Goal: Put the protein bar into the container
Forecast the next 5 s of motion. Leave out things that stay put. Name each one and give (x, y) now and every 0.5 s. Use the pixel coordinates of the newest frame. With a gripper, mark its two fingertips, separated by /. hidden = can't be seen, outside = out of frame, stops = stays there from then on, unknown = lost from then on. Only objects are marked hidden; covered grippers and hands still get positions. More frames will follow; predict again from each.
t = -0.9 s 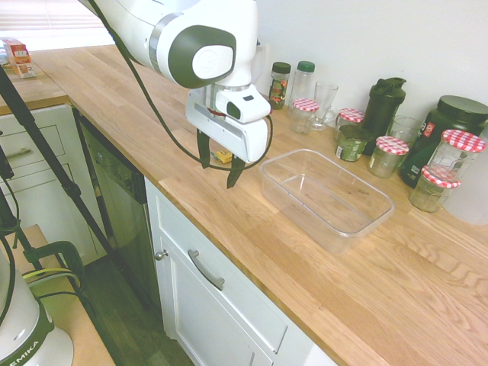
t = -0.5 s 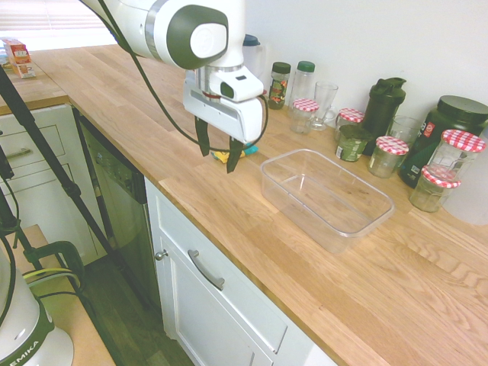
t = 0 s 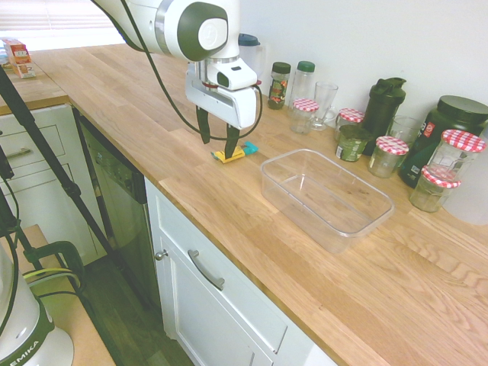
yellow and teal protein bar: (234, 152) (234, 152) (234, 152) (234, 152) (234, 152) (234, 152) (233, 152) (234, 151) (245, 126) (300, 159) (313, 185)
gripper: (230, 155)/(209, 142) (233, 149)/(214, 136) (237, 152)/(219, 140) (238, 157)/(220, 145) (235, 162)/(217, 149) (237, 162)/(219, 150) (239, 157)/(225, 147) (236, 154)/(230, 150) (251, 127)/(244, 122) (302, 158)/(294, 150) (315, 190)/(307, 181)

